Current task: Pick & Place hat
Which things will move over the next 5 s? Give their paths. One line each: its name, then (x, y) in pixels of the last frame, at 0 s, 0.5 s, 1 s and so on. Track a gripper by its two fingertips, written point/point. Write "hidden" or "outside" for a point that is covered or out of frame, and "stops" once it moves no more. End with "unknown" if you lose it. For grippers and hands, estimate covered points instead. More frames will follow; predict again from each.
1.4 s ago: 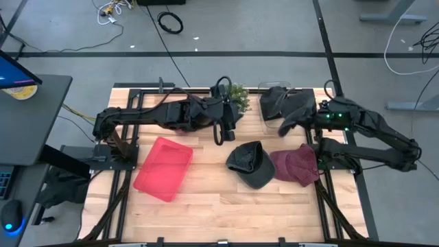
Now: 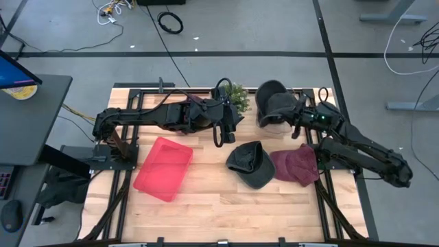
dark gray cap: (280, 110) (279, 110) (278, 110) (285, 113) stops
robot's left gripper: (241, 104)/(243, 117) (241, 104)/(243, 117) (241, 103)/(244, 116) (241, 103)/(244, 116) (240, 99)/(243, 112) (240, 99)/(243, 112) (240, 99)/(243, 111) (238, 100)/(241, 112) (232, 97)/(235, 110) stops
robot's right gripper: (278, 113)/(278, 113) (281, 112)/(281, 113) (282, 99)/(279, 108) (287, 92)/(280, 102) (288, 110)/(289, 111) (304, 120)/(309, 114) (298, 124)/(302, 116) (284, 138)/(290, 136) (275, 92)/(278, 97) (294, 34)/(290, 32) (296, 18)/(303, 6)

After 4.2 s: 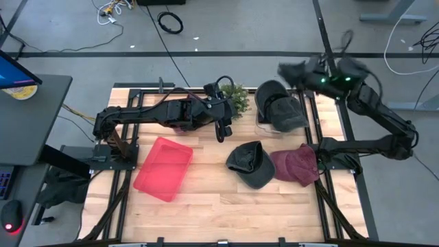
dark gray cap: (287, 115) (287, 115) (287, 115) (287, 115) (287, 114) (286, 114) (286, 114) (285, 114) (282, 115) (276, 113) (272, 114)
robot's right gripper: (278, 66)/(277, 72) (299, 19)/(298, 14) (275, 62)/(279, 48) (282, 103)/(282, 91) (293, 126)/(291, 116) (302, 133)/(300, 123) (303, 133)/(301, 124) (300, 128)/(300, 121) (303, 120)/(303, 120) (296, 109)/(296, 108) (291, 110)/(291, 110)

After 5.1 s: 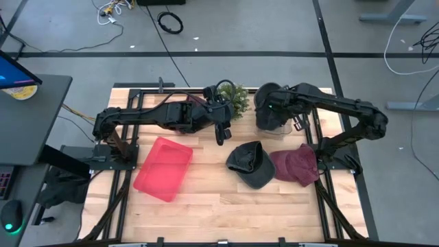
robot's right gripper: (291, 110)/(291, 110) (293, 105)/(293, 105) (290, 110)/(290, 110) (285, 113)/(285, 113) (272, 106)/(270, 101) (269, 106)/(270, 97) (273, 100)/(274, 91) (277, 112)/(281, 105) (283, 145)/(287, 140) (289, 163)/(294, 156) (300, 165)/(302, 156)

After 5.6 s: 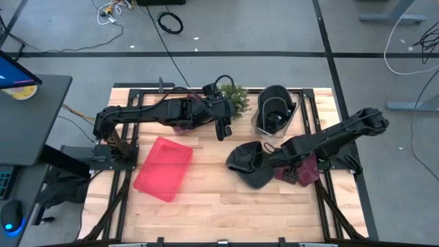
maroon cap: (296, 165) (296, 165) (298, 162) (301, 158) (286, 159) (282, 163) (275, 168) (272, 169) (273, 167) (269, 158) (247, 147)
robot's left gripper: (230, 99)/(234, 111) (230, 99)/(234, 111) (230, 100)/(234, 111) (232, 103)/(235, 115) (253, 120)/(250, 133) (259, 133)/(254, 145) (260, 140)/(254, 152) (258, 144)/(255, 152) (256, 146)/(256, 146) (254, 141)/(254, 142) (230, 128)/(230, 128)
robot's right gripper: (292, 173)/(296, 160) (292, 172)/(296, 163) (300, 168)/(300, 168) (304, 161)/(304, 161) (290, 161)/(290, 161) (286, 163)/(286, 163) (279, 170)/(279, 170) (274, 167)/(274, 167) (273, 164)/(272, 163) (278, 151)/(273, 144) (286, 126)/(285, 118)

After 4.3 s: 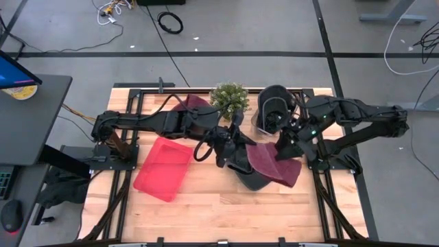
maroon cap: (273, 164) (262, 149) (224, 144) (192, 144) (185, 162) (167, 190) (162, 193) (160, 192) (163, 181) (169, 165) (165, 161)
robot's left gripper: (255, 144)/(255, 144) (244, 136)/(243, 137) (203, 121)/(203, 122) (176, 134)/(176, 134) (173, 141)/(173, 142) (158, 164)/(158, 164) (146, 174)/(146, 174) (136, 184)/(136, 184) (152, 161)/(152, 162) (159, 142)/(159, 143) (158, 134)/(158, 135)
robot's right gripper: (275, 160)/(271, 154) (282, 133)/(279, 126) (287, 124)/(286, 116) (282, 126)/(281, 117) (276, 126)/(277, 118) (274, 127)/(275, 118) stops

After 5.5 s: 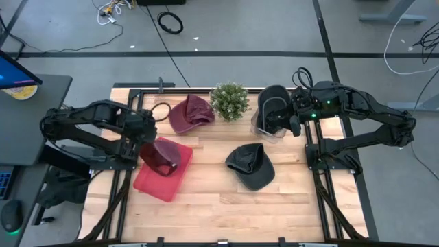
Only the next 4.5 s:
maroon cap: (160, 157) (164, 160) (167, 162) stops
red plastic bin: (163, 169) (163, 169) (163, 169) (163, 169) (163, 166) (164, 161) (164, 156) stops
robot's left gripper: (149, 140)/(149, 140) (159, 141)/(159, 141) (163, 147)/(163, 148) (168, 147)/(168, 147) (169, 151)/(169, 152) (166, 144)/(166, 145) (165, 152)/(165, 156) (163, 167)/(163, 178) (157, 156)/(158, 167) (165, 105)/(173, 111)

